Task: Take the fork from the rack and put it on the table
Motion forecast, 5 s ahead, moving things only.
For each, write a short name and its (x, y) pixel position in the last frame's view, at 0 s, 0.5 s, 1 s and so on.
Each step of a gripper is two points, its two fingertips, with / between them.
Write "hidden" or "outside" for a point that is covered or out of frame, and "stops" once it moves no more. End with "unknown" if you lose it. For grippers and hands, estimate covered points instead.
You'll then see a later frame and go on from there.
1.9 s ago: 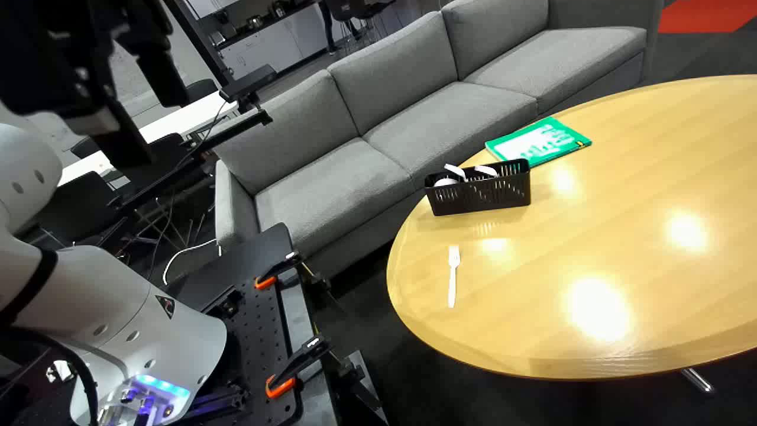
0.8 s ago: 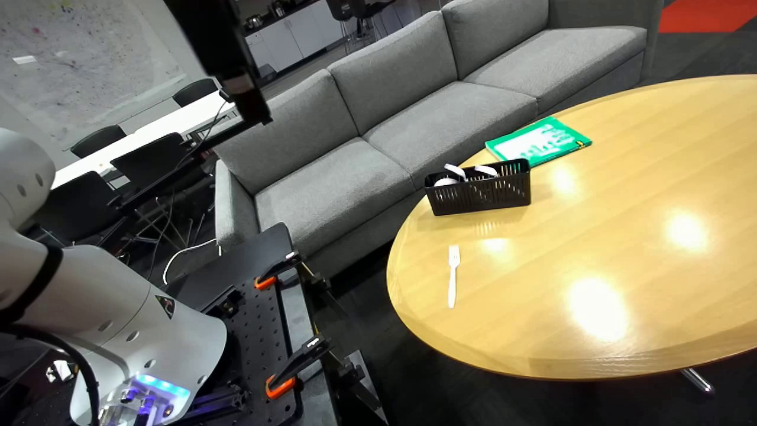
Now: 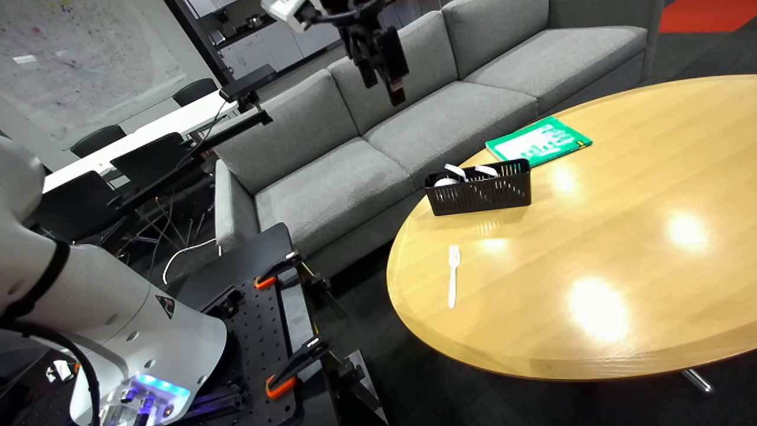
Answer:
gripper: (400, 101)/(374, 85) (413, 100)/(390, 83) (413, 110)/(393, 90) (431, 146)/(426, 118) (442, 159)/(445, 131) (443, 161)/(447, 133) (462, 171)/(467, 142) (483, 171)/(484, 146) (490, 162)/(489, 145) (494, 168)/(492, 156) (506, 170)/(504, 159)

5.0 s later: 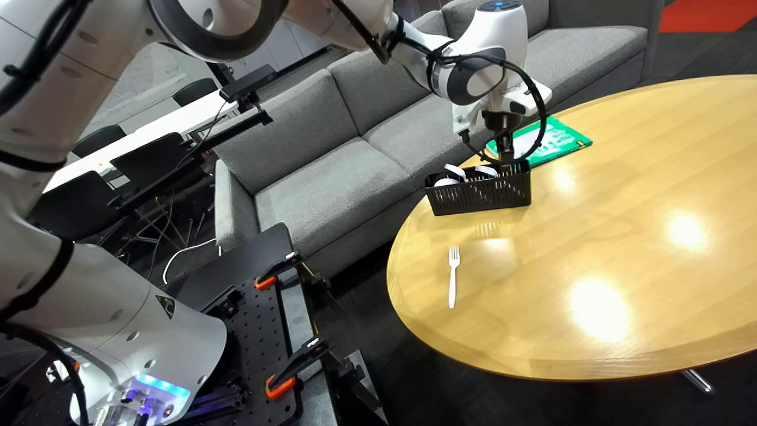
white plastic fork: (500, 180) (500, 180) (500, 180) (500, 181) (503, 178) (512, 166) (523, 136) (535, 128) (545, 181) (505, 263) (467, 297)
black slotted cutlery rack: (479, 188) (479, 188) (479, 188) (479, 189) (481, 189) (489, 188) (495, 186) stops
gripper: (506, 170)/(504, 159) (506, 173)/(503, 163) (502, 179)/(499, 169) (498, 183)/(495, 173) (497, 181)/(496, 174) (506, 170)/(504, 163) (518, 134)/(516, 128) (527, 112)/(525, 106) (537, 175)/(540, 167) (496, 255)/(504, 247) (452, 289)/(461, 282)

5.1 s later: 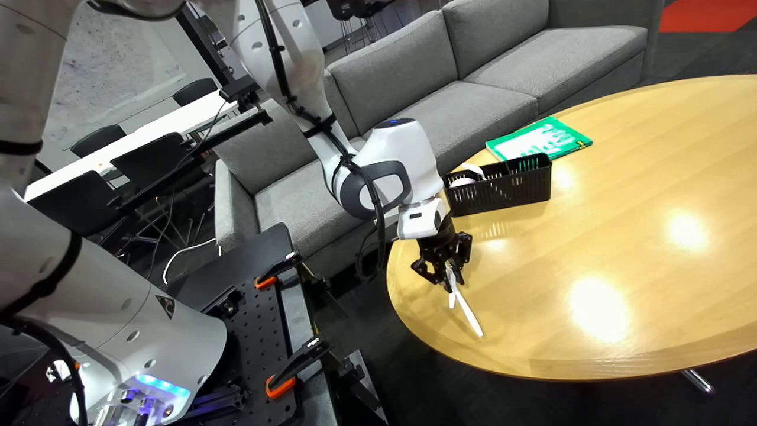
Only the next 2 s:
white plastic fork: (462, 301) (467, 297) (453, 298) (447, 298) (447, 298)
gripper: (451, 289)/(460, 282) (454, 287)/(464, 280) (458, 284)/(479, 267) (463, 258)/(495, 226) (449, 220)/(479, 183)

